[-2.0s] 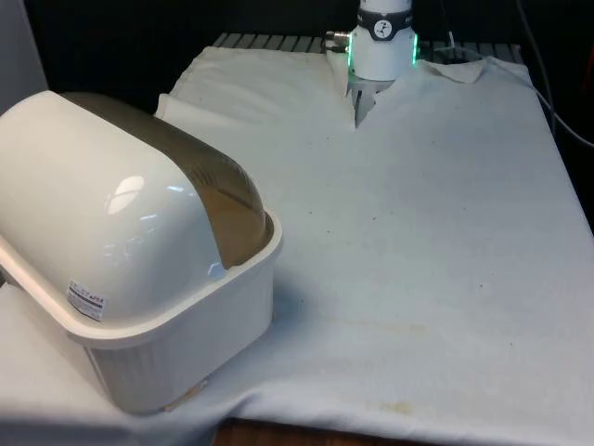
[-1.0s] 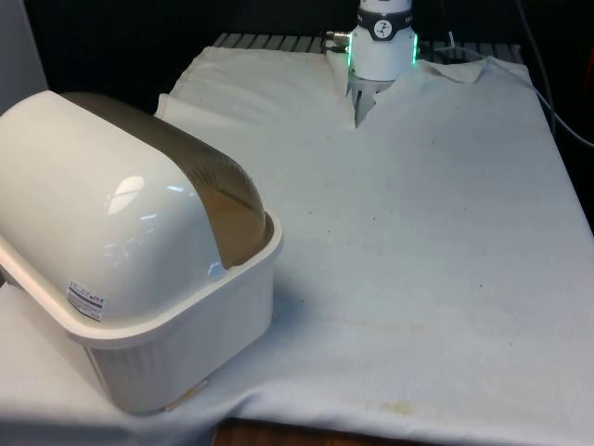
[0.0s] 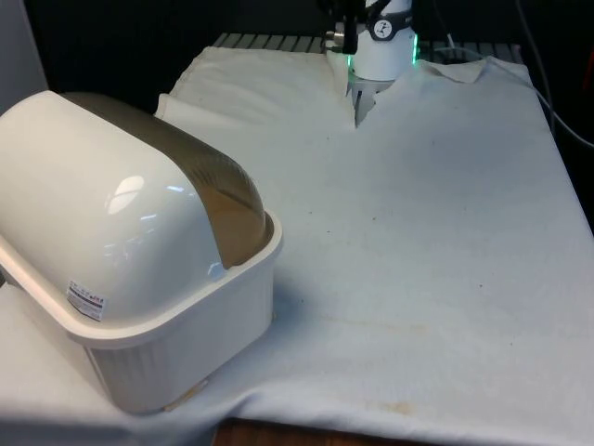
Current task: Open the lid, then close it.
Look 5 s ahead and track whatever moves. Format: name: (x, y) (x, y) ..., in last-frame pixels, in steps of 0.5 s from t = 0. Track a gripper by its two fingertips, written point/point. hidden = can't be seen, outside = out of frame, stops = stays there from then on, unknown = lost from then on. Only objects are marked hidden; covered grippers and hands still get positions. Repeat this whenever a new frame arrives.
black robot gripper: (346, 52)/(353, 53) (324, 92)/(331, 93) (305, 131)/(311, 132) (288, 149)/(294, 150) (270, 156)/(276, 157) (256, 162)/(262, 163) (241, 168)/(248, 169) (231, 173)/(237, 175) (222, 179)/(228, 181) (215, 180)/(221, 183) (210, 175)/(216, 178)

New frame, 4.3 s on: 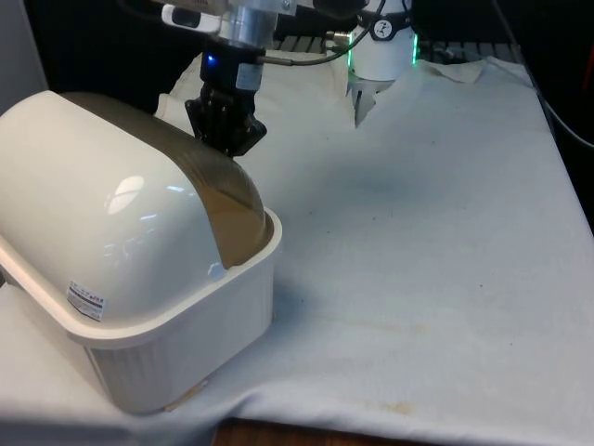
translucent brown lid: (178, 167) (177, 168) (176, 168) (174, 168) (169, 168) (165, 166) (167, 162) (164, 159) (159, 157) (154, 155) (151, 154)
black robot gripper: (217, 182)/(223, 185) (212, 177)/(218, 180) (207, 172)/(213, 175) (202, 167)/(208, 170) (196, 162)/(202, 165) (189, 154)/(194, 157) (177, 134)/(181, 137) (163, 123)/(168, 126) (148, 117)/(153, 120) (134, 112)/(138, 115) (124, 100)/(128, 103)

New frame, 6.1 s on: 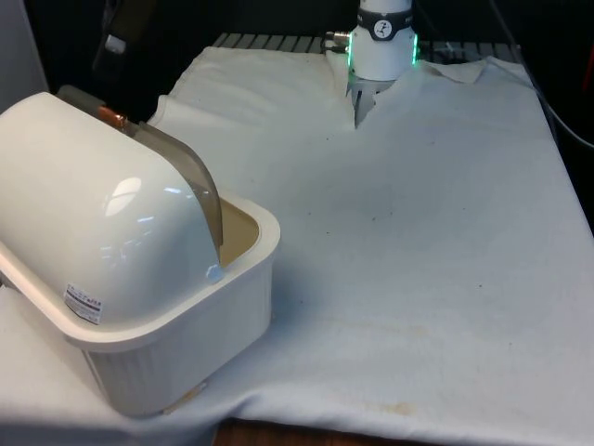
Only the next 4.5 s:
translucent brown lid: (147, 154) (145, 154) (146, 154) (151, 154) (157, 156) (163, 159) (169, 163) (175, 167) stops
black robot gripper: (104, 72)/(108, 75) (99, 93)/(102, 96) (96, 113)/(99, 116) (102, 120)/(106, 123) (117, 120)/(121, 123) (143, 116)/(146, 118) (174, 108)/(177, 111) (205, 101)/(207, 104) (234, 89)/(236, 92) (263, 73)/(265, 76)

